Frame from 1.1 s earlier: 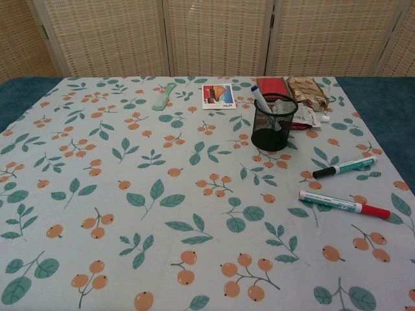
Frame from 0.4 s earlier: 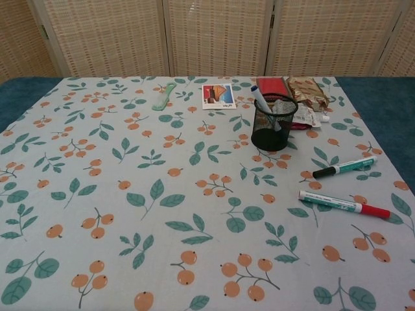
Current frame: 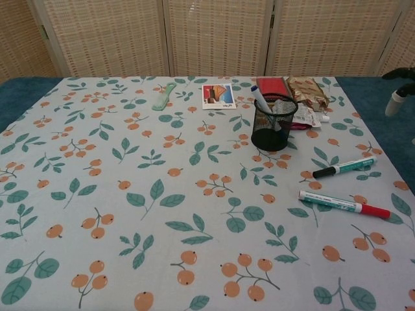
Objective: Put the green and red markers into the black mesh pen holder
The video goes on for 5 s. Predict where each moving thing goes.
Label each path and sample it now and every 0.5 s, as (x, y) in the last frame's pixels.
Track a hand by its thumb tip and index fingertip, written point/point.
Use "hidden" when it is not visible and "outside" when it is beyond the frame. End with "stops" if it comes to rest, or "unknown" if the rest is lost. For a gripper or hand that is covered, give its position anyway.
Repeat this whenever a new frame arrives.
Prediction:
green marker with black cap: (345, 167) (345, 167) (345, 167) (345, 167) (343, 165) (349, 157) (338, 76) (296, 69) (267, 89) (269, 114) (268, 115)
right robot hand: (412, 141)/(388, 115) (363, 157)/(350, 144) (351, 165)/(342, 155) (350, 175)/(329, 165) (346, 171)/(327, 163) (351, 164)/(335, 159) (336, 79)/(333, 63) (292, 68)/(296, 57) (262, 84)/(268, 65) (280, 100)/(288, 47) (344, 145)/(328, 103)

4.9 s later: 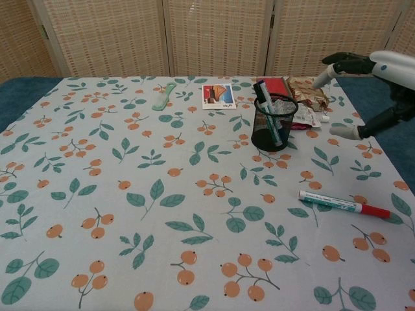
marker with red cap: (344, 204) (344, 204) (344, 204) (344, 204) (344, 204) (342, 201) (335, 151) (317, 73) (298, 57) (273, 86) (268, 113)
right robot hand: (330, 130)/(314, 87) (378, 189)/(364, 154) (347, 193)/(340, 169) (326, 201)/(320, 182) (315, 203)/(313, 188) (309, 201)/(309, 192) (319, 143)/(321, 129) (314, 51)/(319, 42) (294, 36)/(302, 26) (268, 70)/(274, 62) (300, 53)/(316, 2)

